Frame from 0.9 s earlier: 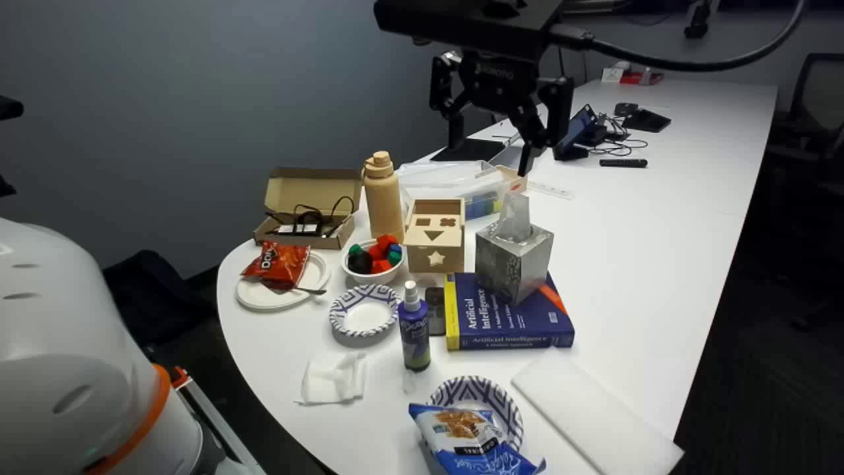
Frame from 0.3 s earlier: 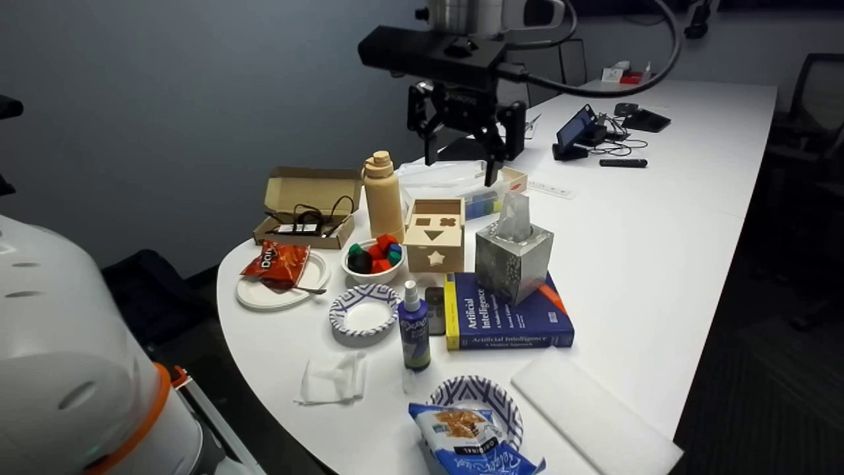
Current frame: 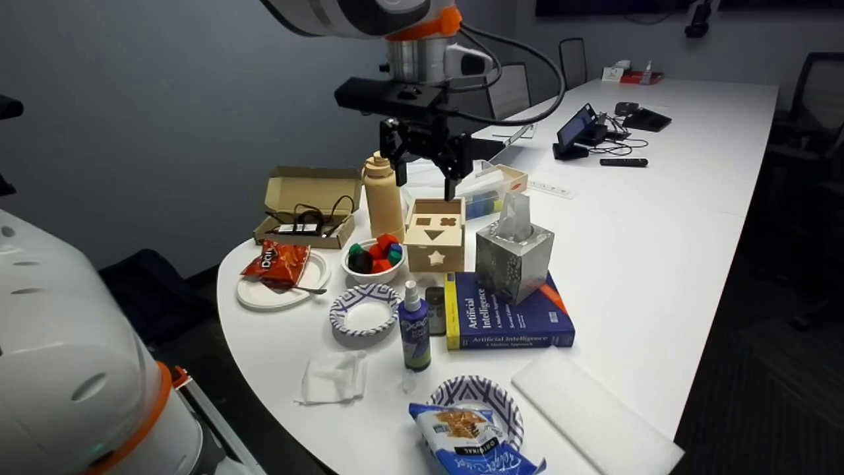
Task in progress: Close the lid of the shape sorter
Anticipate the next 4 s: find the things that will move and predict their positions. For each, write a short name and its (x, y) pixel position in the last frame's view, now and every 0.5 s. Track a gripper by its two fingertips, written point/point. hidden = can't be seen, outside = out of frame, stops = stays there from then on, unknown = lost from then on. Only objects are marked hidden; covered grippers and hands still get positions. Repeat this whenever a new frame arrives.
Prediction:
wooden shape sorter lid: (434, 230) (434, 230) (434, 230) (434, 230) (434, 228) (436, 224) (437, 219) (437, 215) (437, 212)
gripper: (450, 200)/(405, 187) (440, 237)/(401, 223) (445, 267)/(411, 250) (447, 276)/(414, 257) (453, 273)/(422, 256) (457, 268)/(425, 253) (457, 257)/(425, 243) (455, 249)/(423, 237) (455, 243)/(423, 232)

